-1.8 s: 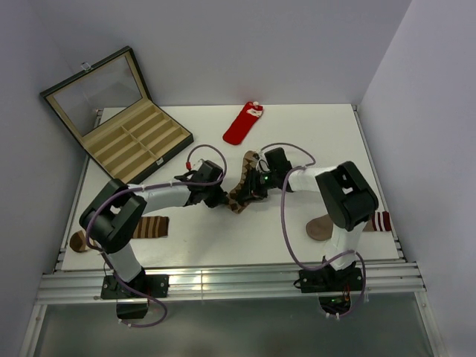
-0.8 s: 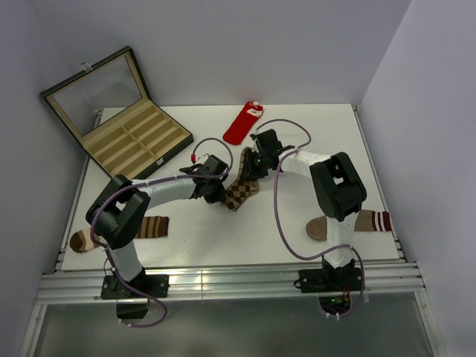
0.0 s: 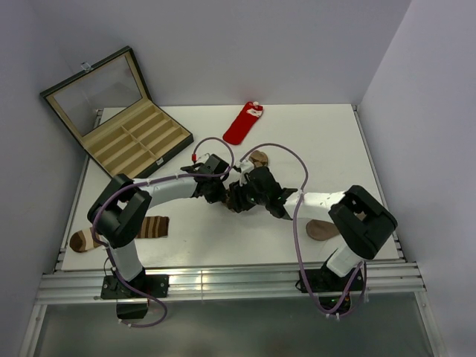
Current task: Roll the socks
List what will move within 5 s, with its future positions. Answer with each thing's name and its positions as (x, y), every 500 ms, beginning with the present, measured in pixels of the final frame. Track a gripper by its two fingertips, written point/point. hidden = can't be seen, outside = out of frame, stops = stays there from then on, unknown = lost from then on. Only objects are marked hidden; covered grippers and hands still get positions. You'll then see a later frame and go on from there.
robot's left gripper: (224, 198)/(224, 198) (222, 198)/(222, 198) (220, 200)/(221, 198) (211, 207)/(224, 195) (216, 206)/(226, 196) (216, 204)/(227, 196) (222, 203)/(228, 198) (228, 199)/(231, 197) stops
robot's right gripper: (227, 204)/(235, 199) (226, 206)/(231, 203) (230, 204)/(230, 204) (233, 204)/(233, 204) (236, 206)/(236, 206) (236, 205)/(236, 205) (236, 205)/(236, 205) (238, 203)/(238, 204) (237, 198)/(243, 196) (234, 202)/(240, 199) (234, 205)/(240, 201)

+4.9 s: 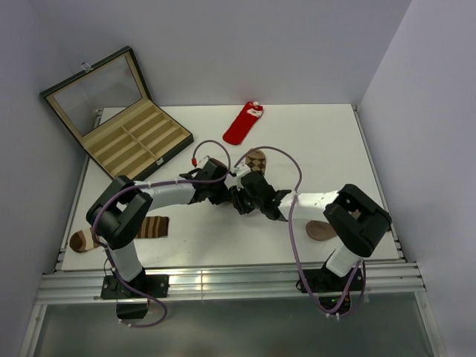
robot's left gripper: (229, 198)/(232, 197) (227, 199)/(231, 196) (215, 206)/(227, 194) (222, 203)/(234, 193) (232, 200)/(237, 197) (234, 198)/(237, 197) (230, 198)/(233, 197) stops
robot's right gripper: (234, 205)/(239, 202) (237, 202)/(237, 202) (239, 202)/(239, 202) (242, 206)/(242, 206) (243, 206)/(243, 206) (246, 199)/(249, 200) (251, 183)/(255, 184) (251, 181)/(257, 181) (238, 200)/(246, 196) (234, 206)/(240, 201) (236, 207)/(243, 203)

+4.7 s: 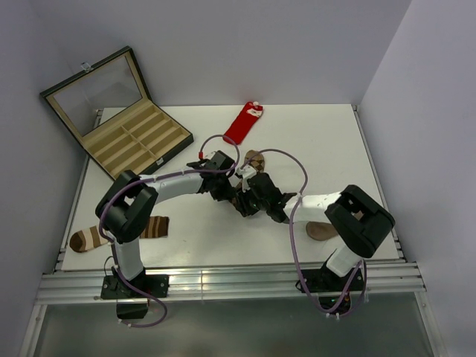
robot's left gripper: (229, 198)/(232, 196) (229, 198)/(232, 196) (229, 198)/(232, 196) (229, 197)/(232, 196) (229, 197)/(232, 195) (215, 205)/(228, 193) (216, 205)/(230, 194) (223, 203)/(232, 196) (233, 197)/(233, 197) stops
robot's right gripper: (237, 207)/(243, 203) (236, 207)/(244, 202) (234, 205)/(241, 200) (235, 208)/(241, 203) (238, 205)/(238, 205) (237, 204)/(237, 204) (240, 208)/(240, 208) (241, 208)/(241, 208) (243, 205)/(246, 206) (238, 193)/(243, 191) (237, 206)/(242, 202)

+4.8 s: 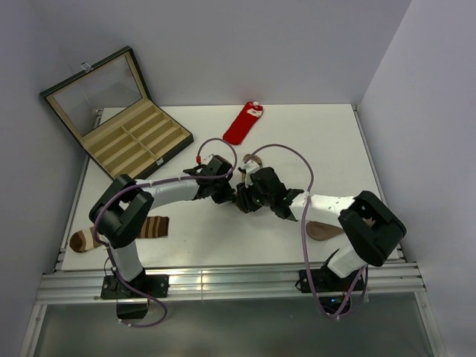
brown argyle sock: (248, 183) (248, 183) (245, 182) (238, 185) (237, 186) (237, 186) (238, 186) (239, 186) (239, 186) (238, 187) (236, 189)
robot's left gripper: (233, 198)/(233, 198) (233, 198)/(233, 198) (222, 197)/(229, 192) (210, 207)/(228, 194) (212, 206)/(228, 194) (220, 204)/(227, 199) (227, 199)/(227, 199) (227, 198)/(228, 198) (226, 198)/(227, 198) (209, 204)/(225, 194) (207, 208)/(221, 197)
robot's right gripper: (237, 204)/(243, 200) (236, 205)/(242, 201) (233, 201)/(233, 201) (231, 203)/(231, 203) (233, 205)/(233, 205) (233, 205)/(233, 205) (235, 199)/(241, 198) (232, 205)/(239, 200) (233, 205)/(235, 204) (230, 204)/(230, 204) (230, 207)/(230, 207)

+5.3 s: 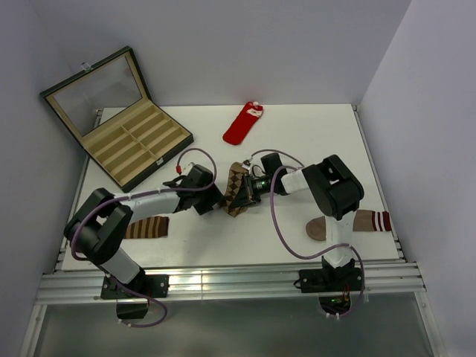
robot's left gripper: (213, 207)/(224, 199) (222, 202)/(225, 200) (224, 201)/(227, 199) (224, 201)/(227, 199) (221, 200)/(225, 197) (211, 205)/(224, 195) (213, 206)/(223, 198) (221, 202)/(224, 200) (223, 200)/(226, 198) stops
robot's right gripper: (231, 207)/(231, 207) (232, 206)/(233, 206) (231, 201)/(238, 197) (230, 211)/(236, 205) (232, 207)/(232, 207) (229, 208)/(229, 208) (230, 209)/(230, 209) (231, 208)/(232, 208) (230, 204)/(237, 200) (230, 212)/(236, 206) (229, 210)/(233, 207)

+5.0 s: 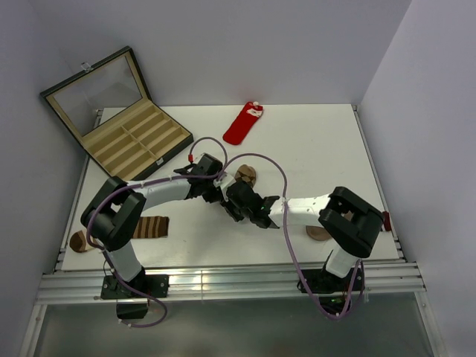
brown argyle sock: (239, 190) (238, 191) (235, 194) (236, 195) (238, 195) (239, 194) (241, 192) (241, 192) (238, 194) (231, 196) (228, 196)
robot's left gripper: (223, 198)/(226, 196) (216, 201)/(227, 195) (208, 205)/(224, 195) (214, 208)/(225, 200) (226, 199)/(226, 199) (229, 198)/(229, 198) (229, 198)/(229, 198) (228, 197)/(228, 197) (216, 202)/(231, 194) (208, 208)/(224, 198) (204, 205)/(219, 195)

